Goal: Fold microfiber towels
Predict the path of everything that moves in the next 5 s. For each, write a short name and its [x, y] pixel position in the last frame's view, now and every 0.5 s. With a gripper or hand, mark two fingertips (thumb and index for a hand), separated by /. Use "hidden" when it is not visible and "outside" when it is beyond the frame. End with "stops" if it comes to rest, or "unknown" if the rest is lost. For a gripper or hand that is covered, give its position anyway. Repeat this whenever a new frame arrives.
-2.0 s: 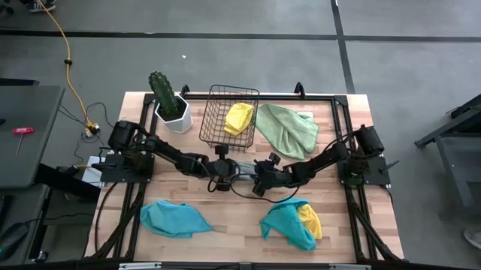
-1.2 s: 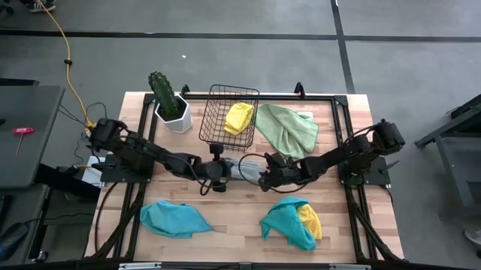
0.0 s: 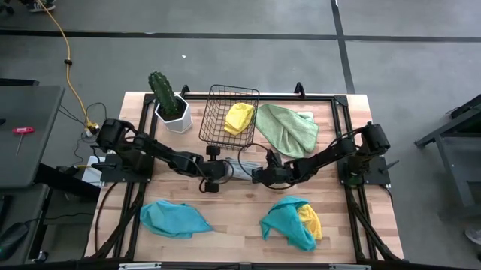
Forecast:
grey-blue towel: [243, 170] [242, 172] [242, 174] [240, 177] [228, 163] [222, 143] [220, 125] [221, 122] [222, 117] [224, 114] [225, 113]
human hand: outside outside outside outside outside outside outside [242, 267]/[244, 258] [242, 264]/[246, 251] [245, 263]/[249, 247] outside
robot's left gripper: [223, 168]/[223, 169] [225, 176]/[225, 176] [226, 179]/[226, 179] [217, 169]/[217, 169] [199, 154]/[199, 154] stops
robot's right gripper: [254, 173]/[261, 172] [253, 173]/[259, 172] [253, 174]/[259, 172] [256, 177]/[256, 177] [239, 162]/[239, 162] [235, 117]/[235, 117] [228, 115]/[228, 115] [227, 111]/[227, 111] [225, 103]/[227, 98] [231, 93]/[234, 83] [246, 117]/[250, 108]

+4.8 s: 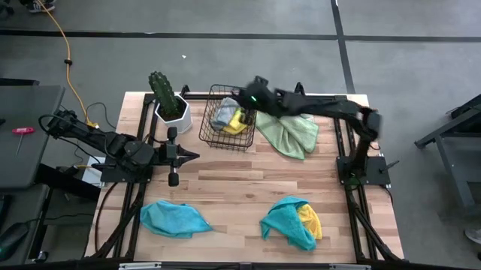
light green towel: [288, 130] [288, 130] [288, 130] [288, 130] [288, 130] [288, 130] [288, 130] [289, 134] [290, 137] [286, 147] [277, 166]
robot's left gripper: [200, 156]/[200, 156] [204, 160]/[204, 160] [201, 151]/[201, 151] [202, 156]/[202, 156] [202, 154]/[202, 154] [202, 154]/[202, 154] [202, 154]/[202, 154] [202, 154]/[202, 154] [202, 154]/[202, 155] [202, 154]/[202, 154] [213, 165]/[213, 166]
robot's right gripper: [240, 103]/[243, 94] [259, 132]/[262, 123] [258, 137]/[260, 127] [253, 135]/[256, 126] [274, 139]/[280, 132] [296, 162]/[302, 156] [297, 160]/[303, 155] [299, 161]/[303, 157] [302, 162]/[304, 160] [299, 184]/[299, 184] [287, 189]/[287, 189]

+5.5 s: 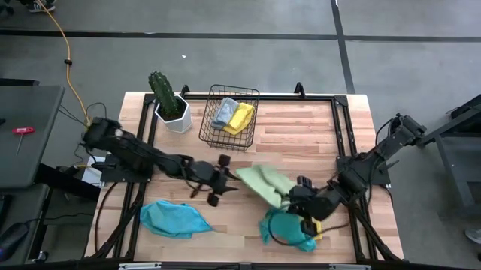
light green towel: [268, 185] [262, 196] [261, 197] [261, 197] [261, 197] [257, 190] [253, 171] [228, 140] [229, 148] [238, 174] [240, 184]
robot's left gripper: [240, 181]/[238, 189] [241, 184]/[238, 193] [228, 200]/[225, 208] [230, 201]/[226, 210] [227, 202]/[226, 204] [224, 194]/[224, 194] [202, 160]/[202, 160] [177, 117]/[177, 117] [178, 128]/[178, 128] [186, 182]/[186, 182] [189, 203]/[189, 203]
robot's right gripper: [287, 212]/[287, 212] [288, 208]/[288, 208] [285, 203]/[285, 203] [284, 203]/[284, 203] [284, 203]/[284, 203] [282, 199]/[282, 199] [281, 158]/[281, 158] [280, 137]/[280, 137] [279, 153]/[279, 153] [280, 199]/[280, 199] [283, 212]/[283, 212]

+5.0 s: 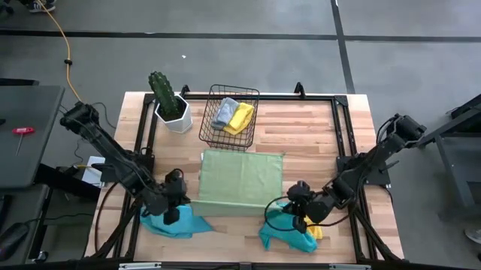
light green towel: [240, 184] [240, 178] [240, 175] stops
robot's left gripper: [189, 203]/[189, 203] [193, 174]/[193, 174] [200, 157]/[200, 157] [204, 160]/[204, 160] [200, 157]/[200, 157] [200, 157]/[200, 157] [199, 155]/[200, 156] [199, 148]/[201, 153] [208, 160]/[209, 164] [206, 159]/[206, 159] [203, 161]/[203, 161]
robot's right gripper: [283, 212]/[283, 212] [277, 187]/[277, 187] [277, 175]/[277, 175] [283, 170]/[283, 170] [283, 165]/[283, 165] [282, 163]/[282, 163] [282, 161]/[282, 161] [280, 154]/[286, 148] [280, 155]/[287, 148] [274, 168]/[280, 160] [272, 189]/[276, 181]

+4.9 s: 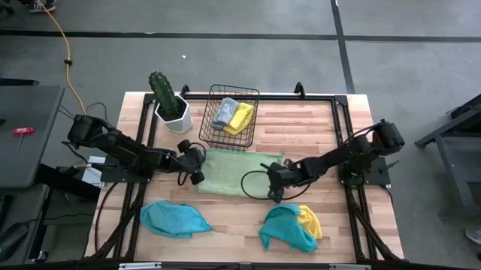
robot's left gripper: [203, 161]/[203, 161] [202, 161]/[202, 161] [201, 166]/[201, 166] [203, 190]/[203, 190] [201, 194]/[201, 194] [198, 194]/[198, 198] [198, 192]/[197, 198] [198, 193]/[198, 193] [197, 193]/[197, 193] [197, 193]/[197, 193] [193, 196]/[193, 196]
robot's right gripper: [270, 187]/[274, 179] [273, 189]/[277, 181] [265, 176]/[268, 167] [261, 175]/[265, 165] [261, 175]/[265, 165] [261, 175]/[265, 165] [261, 175]/[265, 165] [265, 193]/[266, 183] [271, 202]/[272, 193] [277, 200]/[277, 192] [273, 198]/[273, 197]

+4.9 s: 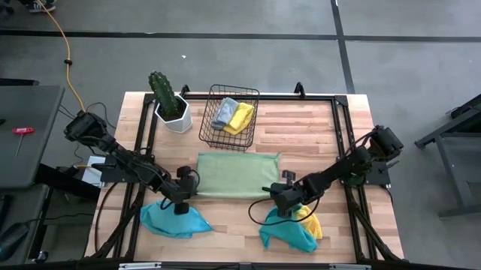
robot's left gripper: [195, 195]/[195, 195] [190, 196]/[190, 196] [193, 175]/[193, 175] [197, 164]/[197, 164] [203, 160]/[203, 160] [205, 157]/[205, 158] [207, 153]/[209, 159] [211, 164]/[211, 171] [207, 167]/[208, 175] [205, 182]/[206, 188] [210, 168]/[210, 176]
robot's right gripper: [275, 196]/[275, 195] [270, 208]/[270, 208] [271, 194]/[271, 194] [275, 186]/[275, 186] [277, 180]/[277, 180] [277, 179]/[277, 179] [276, 177]/[281, 171] [270, 182]/[274, 172] [257, 186]/[261, 176] [255, 182]/[260, 173] [251, 174]/[255, 164]

